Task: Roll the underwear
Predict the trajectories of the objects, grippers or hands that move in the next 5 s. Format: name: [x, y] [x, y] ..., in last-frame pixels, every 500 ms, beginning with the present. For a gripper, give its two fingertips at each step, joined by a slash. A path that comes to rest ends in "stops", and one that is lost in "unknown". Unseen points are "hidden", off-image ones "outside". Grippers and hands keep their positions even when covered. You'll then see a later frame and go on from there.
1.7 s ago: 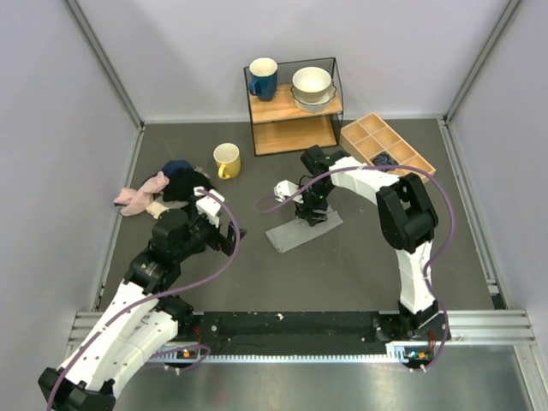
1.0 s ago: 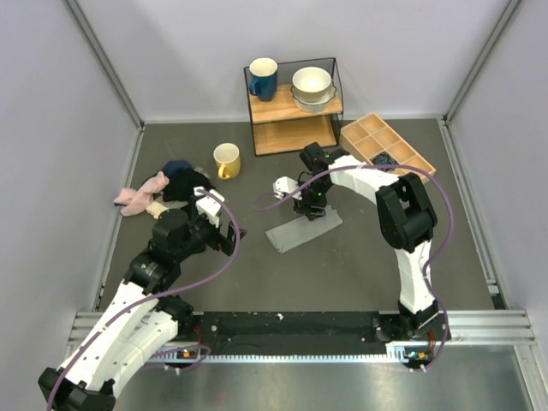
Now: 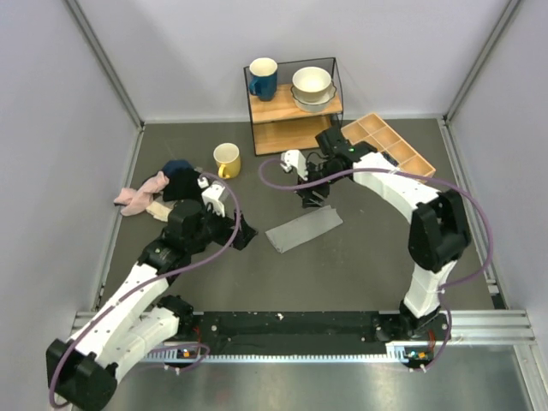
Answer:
grey folded underwear: [304, 229] [304, 229] [304, 229] [303, 222] [301, 213] [301, 212] [301, 212] [301, 212] [296, 219] [287, 232] [283, 238]
robot's left gripper: [236, 223]/[257, 231] [256, 250]/[273, 245] [266, 236]/[272, 233] [266, 218]/[267, 218] [264, 193]/[267, 193] [256, 165]/[263, 165] [198, 211]/[224, 219] [193, 207]/[221, 216] [193, 207]/[221, 215] [193, 206]/[221, 215] [217, 214]/[240, 220]
robot's right gripper: [303, 206]/[304, 191] [305, 213]/[307, 200] [305, 214]/[306, 202] [307, 216]/[308, 204] [317, 228]/[315, 215] [317, 235]/[315, 222] [318, 232]/[318, 219] [319, 225]/[319, 222] [315, 228]/[315, 228] [293, 259]/[293, 255] [301, 240]/[301, 230]

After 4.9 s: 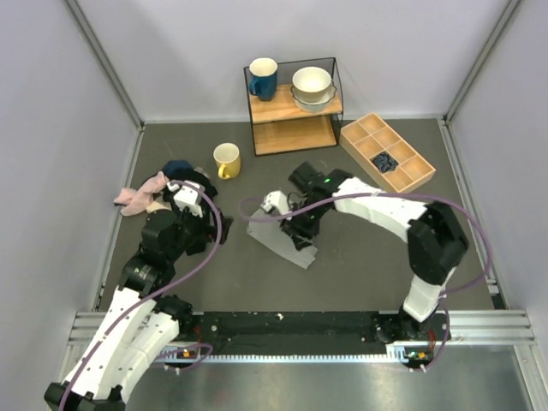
grey folded underwear: [283, 238] [283, 238] [282, 237] [279, 232] [277, 228] [277, 228] [277, 228] [277, 228] [277, 228] [278, 228] [282, 231]
robot's left gripper: [206, 210]/[232, 218] [247, 251]/[263, 247] [256, 231]/[258, 230] [256, 212]/[259, 211] [236, 193]/[251, 194] [192, 207]/[222, 217] [188, 207]/[218, 216] [190, 204]/[220, 218] [181, 204]/[212, 223] [181, 216]/[206, 255] [255, 242]/[253, 274]
robot's right gripper: [297, 249]/[298, 239] [305, 245]/[305, 234] [305, 244]/[305, 233] [309, 250]/[308, 238] [319, 275]/[308, 256] [301, 270]/[291, 256] [299, 263]/[292, 254] [298, 260]/[292, 252] [297, 257]/[293, 251] [293, 251]/[293, 251] [300, 260]/[300, 260]

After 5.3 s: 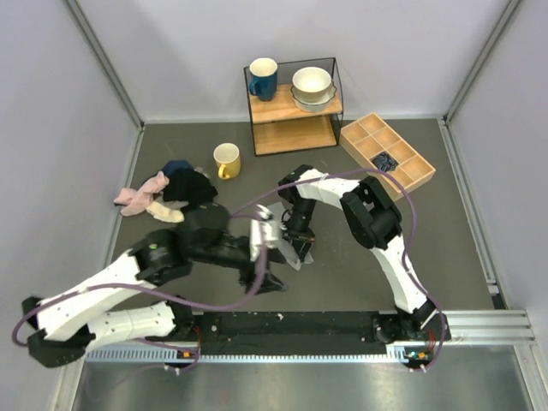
grey folded underwear: [285, 235] [285, 235] [285, 235] [285, 235] [285, 234] [282, 234] [280, 233] [276, 232] stops
robot's left gripper: [287, 262]/[288, 287] [297, 267]/[300, 290] [298, 255]/[302, 275] [300, 256]/[302, 268] [300, 262]/[300, 262] [292, 265]/[292, 265] [287, 263]/[287, 263] [282, 257]/[282, 257] stops
robot's right gripper: [302, 261]/[302, 261] [302, 261]/[302, 261] [302, 261]/[302, 261] [303, 258]/[303, 258] [303, 259]/[303, 258] [301, 253]/[300, 249] [312, 234]/[310, 229] [318, 255]/[314, 247] [292, 257]/[287, 250] stops

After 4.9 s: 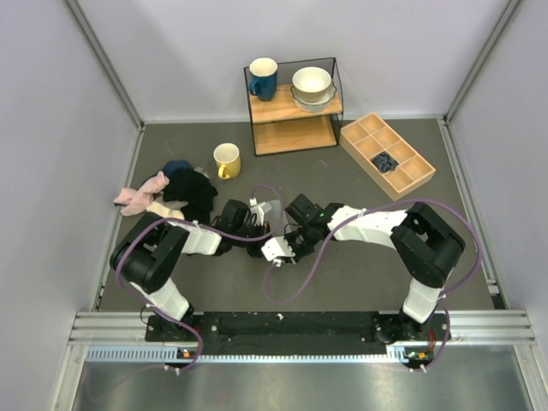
grey folded underwear: [272, 230] [272, 230] [272, 230] [272, 230] [272, 230] [276, 230] [284, 239] stops
robot's left gripper: [282, 256]/[282, 256] [282, 256]/[282, 256] [282, 256]/[282, 256] [281, 256]/[281, 256] [277, 254]/[279, 254] [255, 238]/[263, 238] [233, 221]/[244, 226] [272, 248]/[279, 264] [287, 255]/[294, 271] [289, 250]/[295, 264] [291, 257]/[292, 260]
robot's right gripper: [289, 258]/[287, 254] [290, 257]/[286, 250] [286, 260]/[282, 254] [288, 260]/[285, 254] [287, 257]/[285, 254] [286, 255]/[286, 255] [295, 267]/[295, 267] [297, 256]/[297, 256] stops

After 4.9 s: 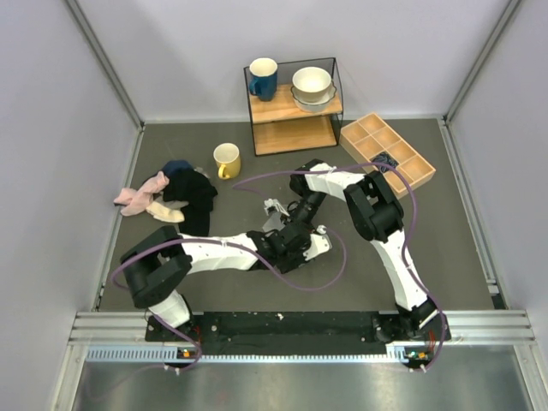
robot's left gripper: [290, 255]/[293, 264] [292, 261]/[292, 261] [286, 260]/[286, 260] [285, 257]/[285, 257] [284, 256]/[285, 256] [257, 225]/[268, 229] [263, 242]/[275, 254] [286, 246]/[296, 266] [293, 248]/[300, 266] [298, 255]/[298, 255] [298, 253]/[298, 253]
robot's right gripper: [296, 255]/[296, 255] [302, 237]/[301, 234] [322, 225]/[320, 220] [308, 266]/[300, 254] [295, 258]/[292, 252] [297, 254]/[297, 253] [296, 255]/[296, 255] [300, 254]/[300, 253] [301, 254]/[302, 253] [305, 250]/[306, 248] [328, 215]/[328, 209]

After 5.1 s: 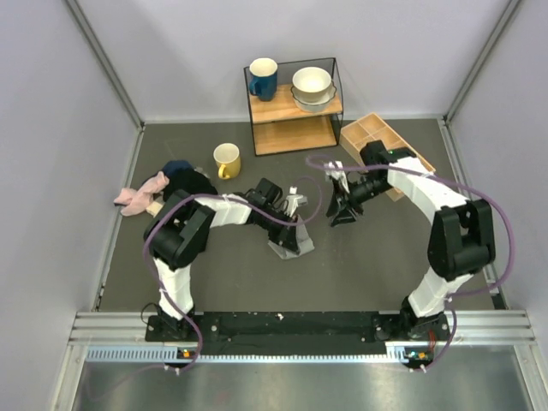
robot's left gripper: [299, 253]/[299, 253] [299, 252]/[299, 252] [294, 250]/[296, 250] [267, 229]/[273, 232] [264, 240]/[269, 250] [291, 254]/[294, 268] [298, 252]/[298, 266] [300, 248]/[300, 256] [303, 255]/[303, 255] [301, 250]/[301, 250] [299, 246]/[299, 247]
robot's right gripper: [328, 225]/[326, 217] [308, 257]/[300, 243] [304, 251]/[301, 246] [303, 253]/[302, 251] [303, 254]/[302, 252] [305, 255]/[305, 254] [309, 254]/[309, 253] [311, 255]/[311, 253] [322, 238]/[322, 233] [331, 228]/[329, 218] [322, 257]/[312, 239]

